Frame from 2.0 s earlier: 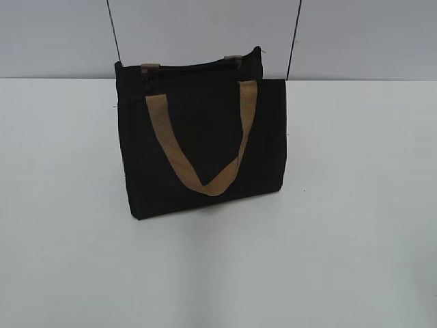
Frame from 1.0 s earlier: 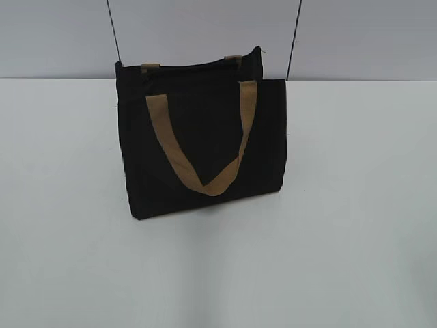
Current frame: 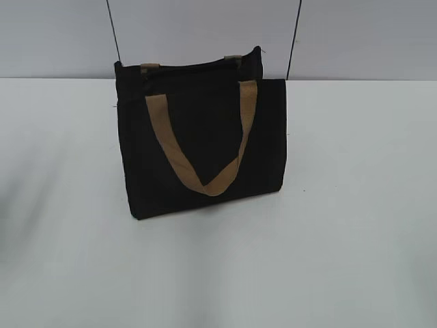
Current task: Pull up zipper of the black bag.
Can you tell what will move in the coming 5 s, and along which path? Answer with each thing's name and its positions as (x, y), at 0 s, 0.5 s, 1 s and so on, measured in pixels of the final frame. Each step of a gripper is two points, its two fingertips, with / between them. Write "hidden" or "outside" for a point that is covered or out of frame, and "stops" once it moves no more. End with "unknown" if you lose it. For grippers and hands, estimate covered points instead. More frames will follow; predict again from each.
robot's left gripper: outside (43, 125)/(67, 127) (113, 168)/(130, 176) (127, 150)/(143, 160) (135, 163)/(147, 170) (137, 162)/(147, 168) (141, 159)/(150, 166) (141, 156)/(150, 162) (142, 155)/(149, 160) (143, 153)/(143, 153) (109, 92)/(109, 92)

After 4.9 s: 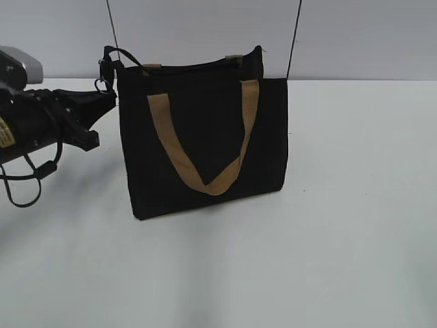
robot's left gripper: (112, 99)/(113, 99) (90, 61)/(90, 61) (75, 40)/(75, 40) (76, 40)/(76, 40) (76, 41)/(76, 42) (76, 43)/(76, 44) (76, 43)/(76, 43) (76, 42)/(76, 42) (76, 40)/(76, 40) (76, 40)/(76, 40) (75, 49)/(75, 49)
robot's right gripper: outside outside outside outside (322, 133)/(341, 106) (148, 120)/(165, 94) (89, 103)/(110, 84) (84, 93)/(106, 77) (103, 79)/(111, 74) (107, 76)/(107, 76) (107, 61)/(107, 61)

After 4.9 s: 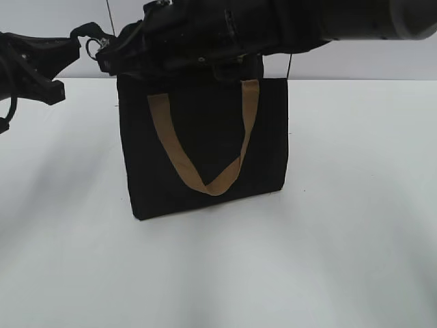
black tote bag with tan handles: (203, 136) (203, 136) (203, 136) (202, 134) (197, 135) (192, 136) (193, 137) (194, 137) (194, 137) (198, 132) (196, 136)
robot's left gripper: (75, 47)/(75, 47) (73, 56)/(73, 56) (66, 68)/(67, 68) (46, 58)/(46, 58) (28, 55)/(29, 55) (24, 58)/(24, 58) (31, 41)/(31, 41) (46, 40)/(46, 40) (46, 40)/(46, 40) (41, 58)/(41, 58) (35, 77)/(35, 77)
robot's right gripper: (103, 61)/(103, 61) (144, 73)/(144, 73) (172, 65)/(172, 65) (180, 61)/(180, 61) (182, 61)/(182, 61) (190, 61)/(191, 61) (147, 77)/(159, 64) (136, 86)/(148, 74) (142, 82)/(145, 79) (151, 68)/(155, 65) (166, 75)/(169, 73)

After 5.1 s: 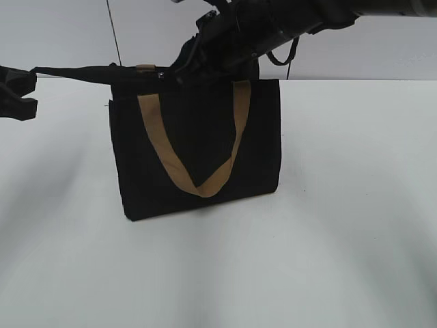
robot's left gripper: (33, 81)/(33, 81) (31, 85)/(31, 85) (30, 86)/(30, 86) outside/(34, 106) outside/(8, 140) outside outside stops
robot's right gripper: (169, 78)/(172, 75) (211, 68)/(213, 65) (235, 69)/(238, 67) (229, 65)/(252, 52) (269, 115)/(295, 105) (315, 146)/(343, 135) outside outside stops

